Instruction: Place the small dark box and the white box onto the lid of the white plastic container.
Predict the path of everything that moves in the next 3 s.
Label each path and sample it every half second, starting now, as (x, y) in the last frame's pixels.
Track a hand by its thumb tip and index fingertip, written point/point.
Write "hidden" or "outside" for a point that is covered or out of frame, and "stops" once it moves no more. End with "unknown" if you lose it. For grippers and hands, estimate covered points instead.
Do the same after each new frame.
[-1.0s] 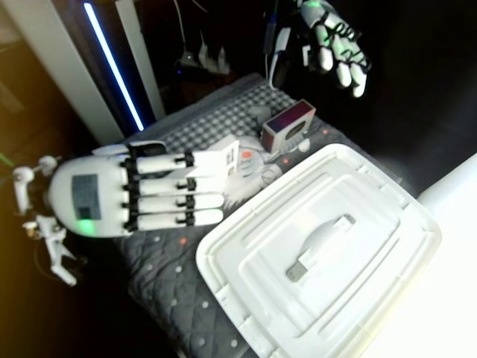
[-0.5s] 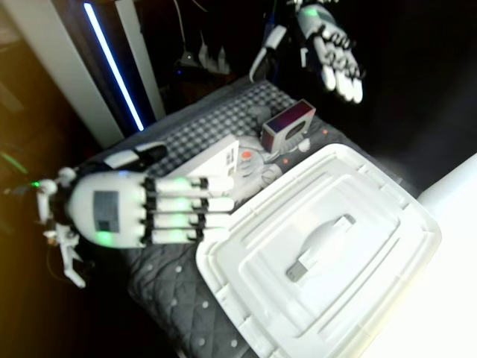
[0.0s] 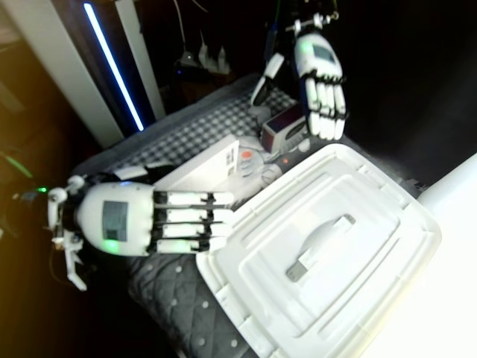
small dark box: (288, 127) (287, 126) (288, 125) (333, 119) (391, 157) (407, 213) (411, 212)
flat white box: (198, 176) (196, 174) (195, 172) (224, 143) (270, 220) (298, 271) (307, 287)
left robot hand: (173, 168)/(232, 198) (169, 179)/(210, 197) (166, 183)/(200, 196) (179, 155)/(226, 160) (243, 223)/(313, 251) (255, 209)/(347, 222) (256, 153)/(329, 157)
right robot hand: (254, 105)/(315, 134) (270, 111)/(296, 135) (278, 113)/(291, 136) (314, 103)/(337, 121) (373, 140)/(431, 175) (350, 138)/(436, 145) (320, 125)/(379, 107)

